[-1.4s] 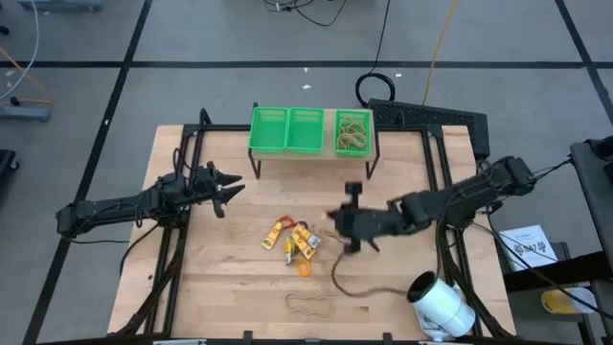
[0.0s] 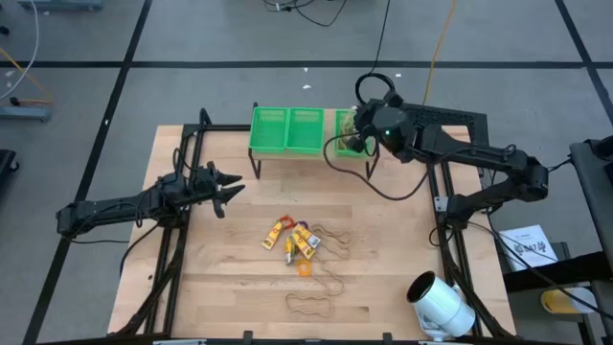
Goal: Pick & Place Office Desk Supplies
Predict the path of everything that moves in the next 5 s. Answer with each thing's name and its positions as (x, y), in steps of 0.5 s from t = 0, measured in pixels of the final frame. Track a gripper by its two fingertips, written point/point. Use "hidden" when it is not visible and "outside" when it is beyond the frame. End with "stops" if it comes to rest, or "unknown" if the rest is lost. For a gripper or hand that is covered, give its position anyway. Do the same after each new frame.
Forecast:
tan rubber band: (350, 123) (350, 126) (350, 128) (351, 131) (349, 134) (347, 137) stops
robot's right gripper: (358, 109)/(358, 108) (354, 118)/(354, 118) (351, 115)/(358, 109) (347, 116)/(357, 109) (348, 118)/(357, 113) (357, 125)/(371, 116) (359, 124)/(372, 117) (368, 126)/(380, 120) (369, 139)/(379, 134) (350, 139)/(358, 134) (351, 134)/(359, 128)

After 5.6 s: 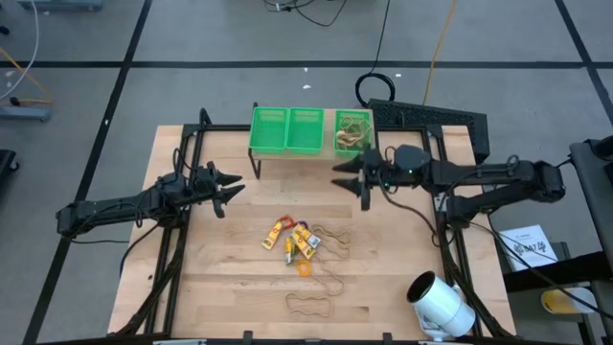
thin tan rubber band: (308, 305) (308, 305) (308, 305) (310, 304) (312, 303) (325, 291) (327, 275) (326, 242) (327, 225) stops
tan rubber band: (328, 278) (328, 278) (328, 278) hidden hidden (329, 272) hidden hidden (336, 240) (339, 238) (347, 236)
robot's right gripper: (332, 179)/(333, 169) (318, 229)/(317, 217) (313, 285)/(309, 269) (323, 312)/(317, 289) (330, 309)/(327, 288) (327, 296)/(326, 287) (319, 278)/(319, 278) (330, 228)/(330, 228) (331, 221)/(334, 215) (333, 228)/(337, 212) (353, 246)/(355, 232)

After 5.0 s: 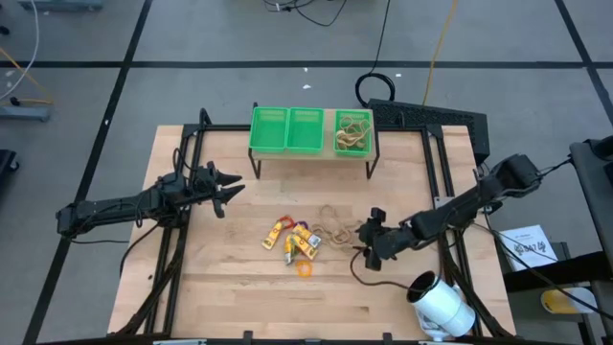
thin tan rubber band: (330, 222) (330, 222) (333, 237) (334, 234) stops
tan rubber band: (347, 236) (349, 235) (345, 247) (338, 212) (337, 177) (343, 159) (349, 142) (354, 128) stops
robot's right gripper: (353, 246)/(355, 232) (356, 251)/(357, 242) (347, 275)/(347, 274) (337, 247)/(337, 247) (340, 166)/(340, 166) (348, 119)/(348, 119) (348, 122)/(348, 122) (352, 125)/(352, 125) (348, 128)/(351, 125) (346, 125)/(357, 114) (343, 130)/(354, 119)

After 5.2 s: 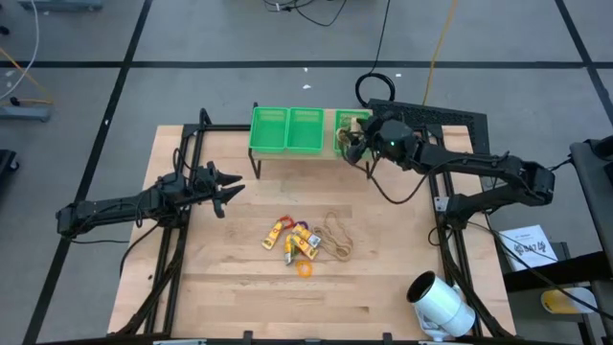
thin tan rubber band: (334, 230) (334, 230) (334, 230) (334, 230) (334, 230) hidden hidden (341, 238) stops
robot's right gripper: (345, 130)/(356, 120) (352, 122)/(364, 114) (350, 118)/(361, 110) (331, 145)/(339, 137) (318, 194)/(320, 182) (328, 223)/(332, 211) (333, 226)/(340, 215) (346, 201)/(352, 193) (342, 208)/(350, 200) (339, 221)/(350, 209) (335, 221)/(345, 210)

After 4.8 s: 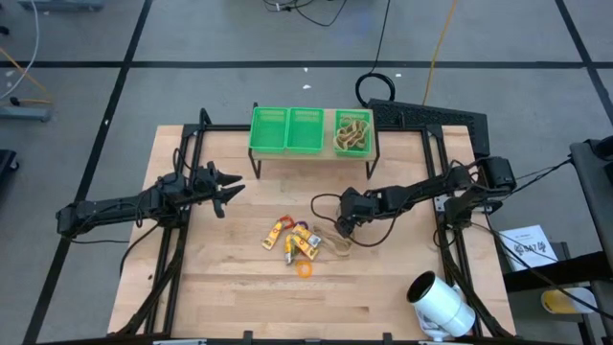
thin tan rubber band: (342, 240) (345, 238) (343, 237) (341, 237) (341, 236) (342, 228) (340, 232) (336, 221) (326, 208) (337, 170) (345, 135)
robot's right gripper: (338, 221)/(349, 210) (335, 221)/(346, 209) (340, 217)/(349, 207) (350, 210)/(357, 202) (343, 218)/(353, 207) (340, 222)/(351, 211) (342, 218)/(350, 209) (343, 210)/(344, 210) (319, 209)/(319, 209) (324, 176)/(325, 175) (350, 119)/(350, 119)

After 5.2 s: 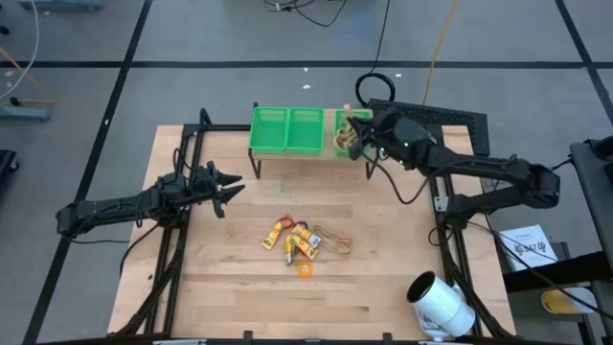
robot's right gripper: (350, 117)/(350, 117) (349, 127)/(350, 127) (351, 129)/(353, 128) (345, 126)/(353, 119) (337, 134)/(344, 126) (320, 204)/(320, 193) (311, 252)/(310, 239) (335, 244)/(339, 228) (347, 251)/(351, 239) (349, 245)/(353, 234) (352, 246)/(352, 244)

